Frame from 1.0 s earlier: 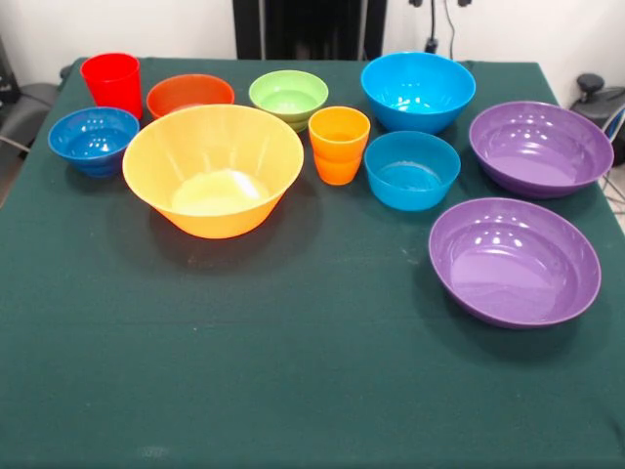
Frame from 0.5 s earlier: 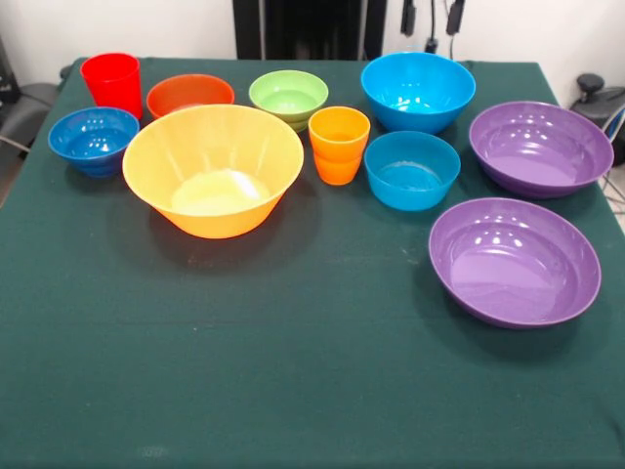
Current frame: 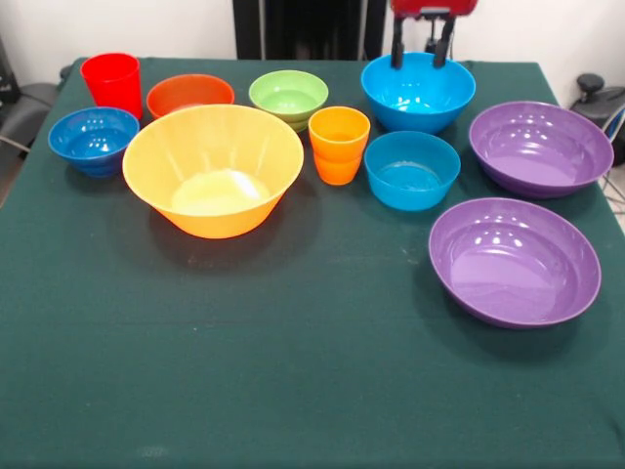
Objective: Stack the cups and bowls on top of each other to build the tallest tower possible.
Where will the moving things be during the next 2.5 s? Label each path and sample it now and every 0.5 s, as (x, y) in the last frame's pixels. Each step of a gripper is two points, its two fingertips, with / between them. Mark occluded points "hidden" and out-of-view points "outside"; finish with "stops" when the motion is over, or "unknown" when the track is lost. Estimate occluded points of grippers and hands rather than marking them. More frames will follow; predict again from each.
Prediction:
large blue bowl: (418, 92) (418, 92) (414, 91) (398, 90) (402, 93) (426, 106)
gripper: (435, 72)/(404, 73) (426, 98)/(396, 97) (425, 112)/(395, 112) (410, 129)/(380, 128) (405, 130)/(375, 129) (420, 127)/(388, 127)

